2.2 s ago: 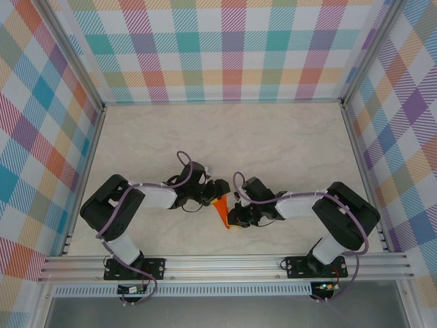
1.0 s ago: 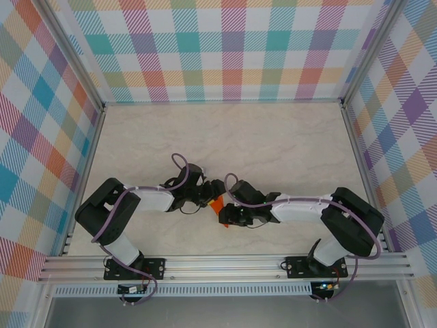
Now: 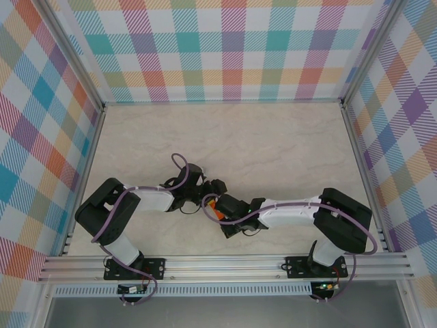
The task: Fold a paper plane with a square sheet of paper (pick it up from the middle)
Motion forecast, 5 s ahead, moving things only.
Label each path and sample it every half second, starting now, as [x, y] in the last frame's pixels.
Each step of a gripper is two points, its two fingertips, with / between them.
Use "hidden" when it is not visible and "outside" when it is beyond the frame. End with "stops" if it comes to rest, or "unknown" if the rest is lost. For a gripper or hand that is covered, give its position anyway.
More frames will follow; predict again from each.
robot's left gripper: [217, 198]/[226, 191] [216, 198]/[226, 191] [216, 198]/[226, 191] [216, 198]/[226, 191] [216, 198]/[226, 191] [216, 198]/[226, 191] [215, 199]/[226, 192] [215, 199]/[225, 192] [214, 199]/[224, 191] [212, 202]/[221, 193] [209, 203]/[218, 193]
robot's right gripper: [225, 227]/[226, 226] [225, 225]/[236, 221] [225, 216]/[230, 217] [222, 215]/[227, 216] [221, 218]/[223, 218] [221, 220]/[221, 221] [220, 222]/[222, 222] [221, 227]/[222, 228] [226, 221]/[231, 222] [219, 213]/[219, 213] [214, 215]/[214, 215]

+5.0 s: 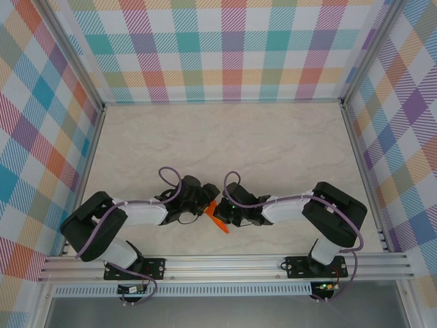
robot's left gripper: [209, 203]/[218, 193] [205, 199]/[217, 191] [207, 201]/[216, 198] [203, 206]/[212, 203] [199, 203]/[208, 199] [193, 195]/[201, 191] [184, 187]/[193, 182] [201, 199]/[210, 195] [203, 202]/[212, 197] [196, 191]/[212, 184] [188, 206]/[204, 200]
robot's right gripper: [214, 215]/[214, 215] [217, 218]/[217, 218] [215, 218]/[215, 218] [215, 218]/[215, 218] [215, 218]/[215, 218] [215, 219]/[215, 219] [215, 218]/[215, 218] [215, 218]/[215, 218] [216, 218]/[216, 218] [237, 204]/[242, 207] [222, 207]/[231, 209]

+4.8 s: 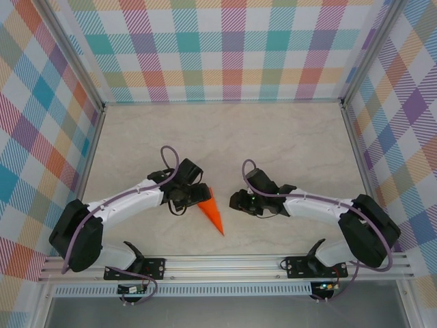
orange folded paper: [208, 208] [207, 210] [206, 211] [204, 213] [202, 213] [217, 194] [228, 179] stops
robot's left gripper: [189, 203]/[206, 197] [186, 214]/[196, 211] [184, 218]/[193, 215] [183, 216]/[192, 213] [176, 211]/[186, 206] [158, 210]/[168, 203] [155, 212]/[166, 205] [156, 212]/[166, 205] [155, 212]/[166, 206] [136, 204]/[157, 195] [112, 184]/[136, 172]
robot's right gripper: [231, 205]/[239, 208] [215, 210]/[224, 212] [205, 215]/[215, 215] [202, 219]/[211, 218] [207, 221]/[211, 220] [221, 196]/[222, 195] [228, 186]/[232, 185] [227, 189]/[234, 188] [225, 184]/[237, 183] [255, 155]/[277, 158] [306, 176]/[329, 182]

